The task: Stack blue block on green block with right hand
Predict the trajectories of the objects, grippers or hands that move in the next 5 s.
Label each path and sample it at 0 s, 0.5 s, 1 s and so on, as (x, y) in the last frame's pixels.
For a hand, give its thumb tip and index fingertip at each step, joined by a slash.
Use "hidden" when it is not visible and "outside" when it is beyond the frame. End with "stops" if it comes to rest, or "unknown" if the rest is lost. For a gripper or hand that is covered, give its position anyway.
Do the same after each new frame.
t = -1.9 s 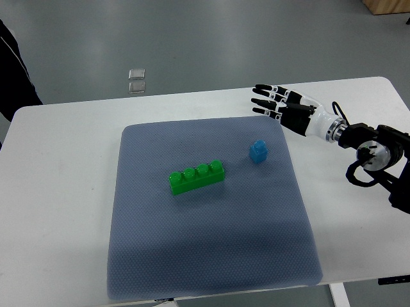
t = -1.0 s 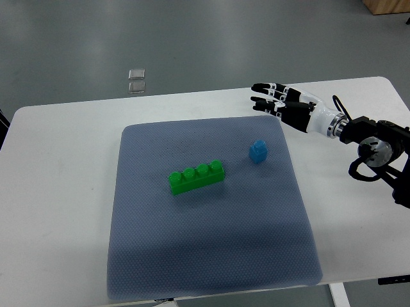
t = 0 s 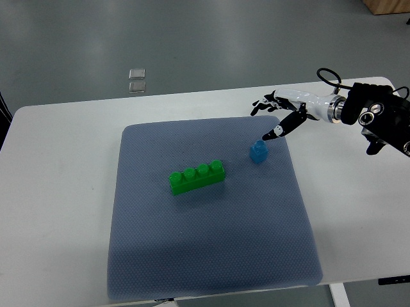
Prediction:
blue block: (258, 152) (258, 152) (258, 152) (258, 152) (258, 152) (258, 152) (258, 152) (258, 152) (257, 148) (242, 140) (214, 152)
white and black robot hand: (263, 138)/(251, 114) (259, 156)/(246, 134) (262, 157)/(249, 137) (261, 156)/(247, 139) (261, 156)/(246, 141) (261, 156)/(247, 143) (260, 156)/(248, 146) (260, 156)/(248, 147) (259, 152)/(246, 144) (245, 145)/(232, 137) (218, 156)/(202, 149)

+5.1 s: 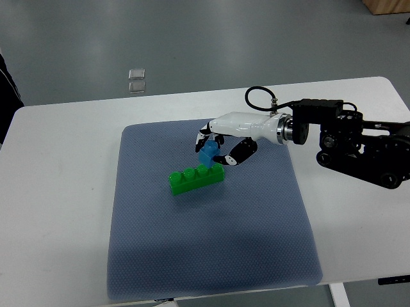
blue block: (209, 154) (203, 158) (208, 159) (206, 164) (204, 168) stops
white and black robot hand: (213, 159)/(197, 152) (207, 162)/(190, 156) (212, 163)/(196, 157) (210, 168)/(194, 162) (208, 172)/(192, 167) (206, 177)/(190, 171) stops

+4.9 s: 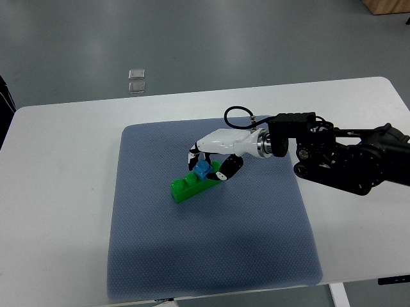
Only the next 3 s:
white and black robot hand: (207, 175)/(190, 169) (210, 180)/(191, 170) (212, 180)/(191, 168) (214, 176)/(192, 163) (216, 170)/(192, 153) (216, 146)/(197, 122) (222, 107)/(220, 84)

